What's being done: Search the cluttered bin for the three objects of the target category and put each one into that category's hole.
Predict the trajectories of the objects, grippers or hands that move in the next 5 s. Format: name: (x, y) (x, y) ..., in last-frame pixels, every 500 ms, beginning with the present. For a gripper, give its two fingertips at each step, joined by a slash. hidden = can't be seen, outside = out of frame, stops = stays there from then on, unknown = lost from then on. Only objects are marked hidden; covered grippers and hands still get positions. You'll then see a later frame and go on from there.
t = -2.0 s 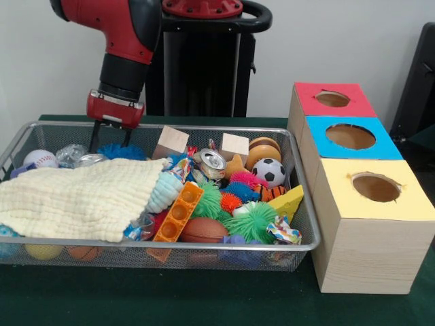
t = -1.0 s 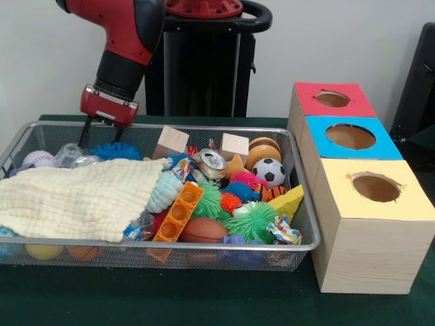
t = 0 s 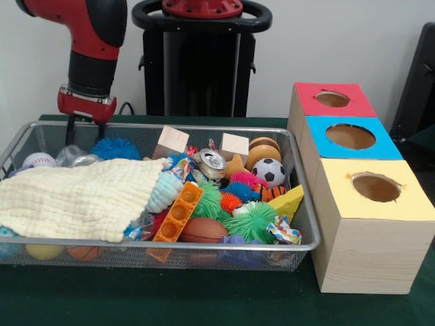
blue spiky ball: (116, 153) (117, 153) (117, 153) (121, 153) stops
gripper: (91, 150)/(71, 146) (96, 157)/(76, 154) (99, 156)/(78, 153) (108, 156)/(87, 153) (112, 154)/(91, 151) (93, 143)/(70, 139) (83, 136)/(60, 131) (91, 141)/(69, 137) (100, 148)/(79, 145) stops

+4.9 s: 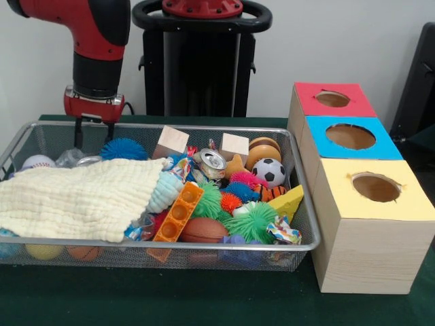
gripper: (101, 150)/(80, 147) (100, 150)/(78, 147) (94, 147)/(72, 144) (90, 147)/(68, 143) (91, 147)/(69, 143) (91, 147)/(69, 143) (91, 147)/(69, 143) (97, 150)/(75, 147) (106, 154)/(84, 152) (105, 153)/(83, 150) (94, 149)/(72, 145)

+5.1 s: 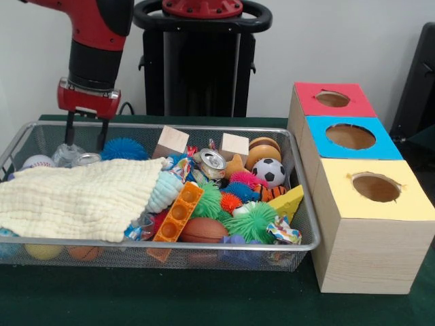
gripper: (92, 147)/(69, 144) (85, 145)/(62, 141) (83, 147)/(60, 143) (85, 150)/(63, 146) (84, 150)/(62, 146) (84, 151)/(62, 147) (77, 157)/(54, 152) (71, 162)/(48, 158) stops

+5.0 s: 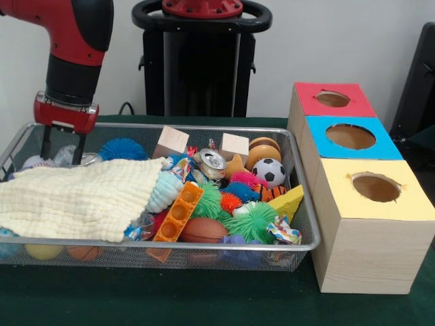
crushed silver can: (88, 163) (86, 162) (86, 162) (88, 163) (90, 164) (91, 164) (99, 160) (97, 156) (97, 153) (94, 156) (92, 162)
gripper: (69, 163)/(46, 158) (67, 163)/(43, 159) (67, 164)/(43, 161) (70, 164)/(47, 160) (74, 163)/(51, 160) (75, 162)/(52, 159) (85, 156)/(63, 154) (89, 148)/(67, 146) (88, 147)/(66, 145) (85, 145)/(63, 143) (80, 120)/(58, 117)

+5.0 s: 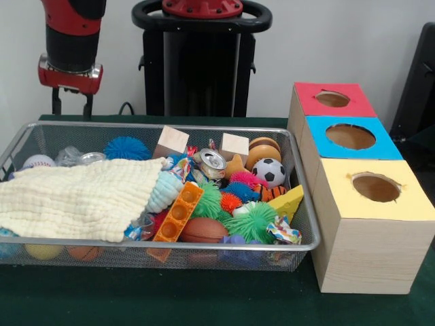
gripper: (80, 120)/(58, 117) (80, 110)/(58, 106) (95, 134)/(73, 133) (77, 135)/(53, 133) (62, 123)/(37, 121) (83, 127)/(59, 126) (104, 141)/(81, 143) (105, 143)/(83, 146) (98, 142)/(77, 144) (92, 141)/(70, 143) (87, 141)/(64, 143)

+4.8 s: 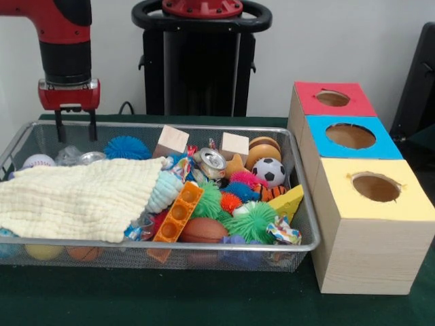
gripper: (88, 141)/(66, 143) (83, 140)/(60, 141) (89, 147)/(66, 148) (97, 154)/(74, 157) (86, 165)/(62, 167) (72, 163)/(47, 164) (67, 161)/(42, 162) (73, 162)/(49, 163) (68, 159)/(44, 159) stops

